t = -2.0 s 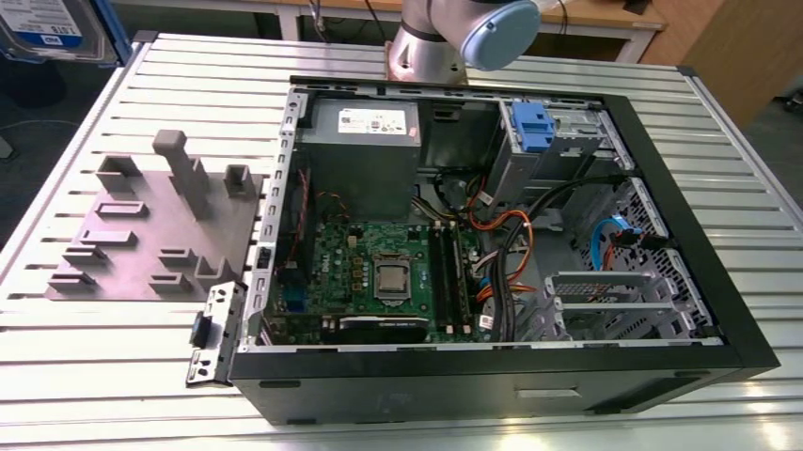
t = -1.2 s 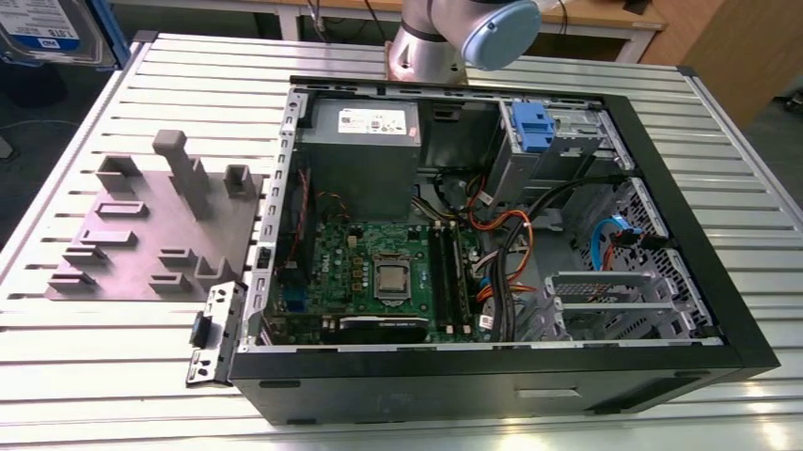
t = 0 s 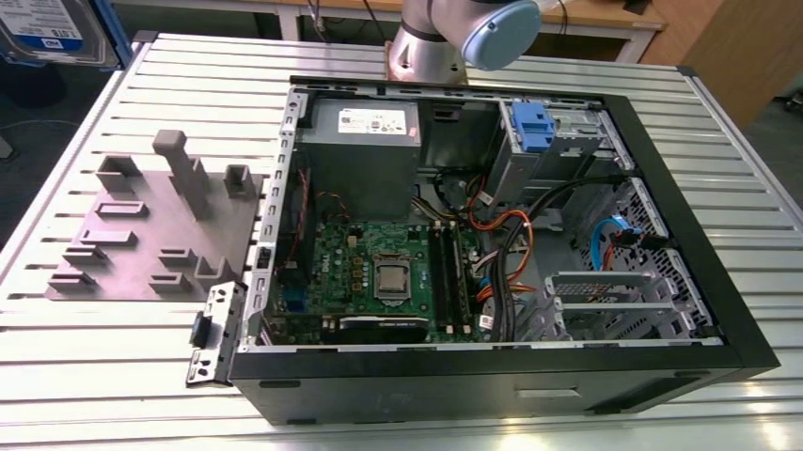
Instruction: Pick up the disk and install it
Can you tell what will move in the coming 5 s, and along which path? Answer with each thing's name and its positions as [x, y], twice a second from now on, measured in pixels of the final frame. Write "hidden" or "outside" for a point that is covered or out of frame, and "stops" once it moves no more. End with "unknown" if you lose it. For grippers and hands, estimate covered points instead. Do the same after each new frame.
hard disk in blue caddy: [55, 24] [56, 24] [58, 24] [60, 24] [62, 24] [63, 24] [65, 24] [67, 24] stops

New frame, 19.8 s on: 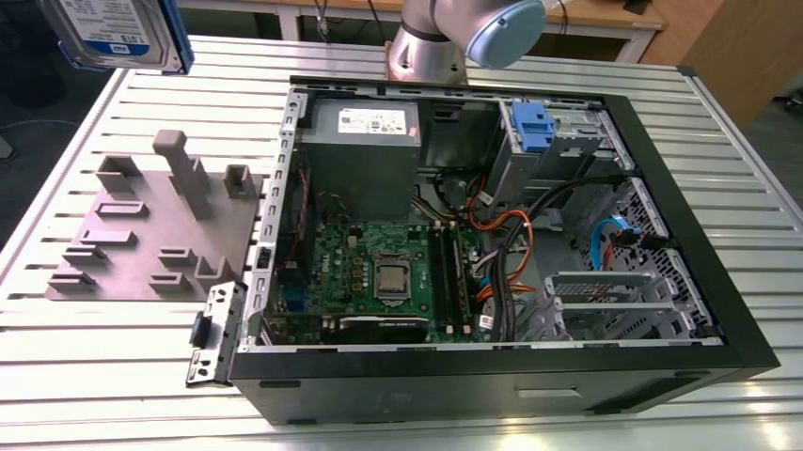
hard disk in blue caddy: [118, 26] [120, 26] [121, 26] [124, 26] [126, 26] [128, 27] [130, 27] [133, 27] stops

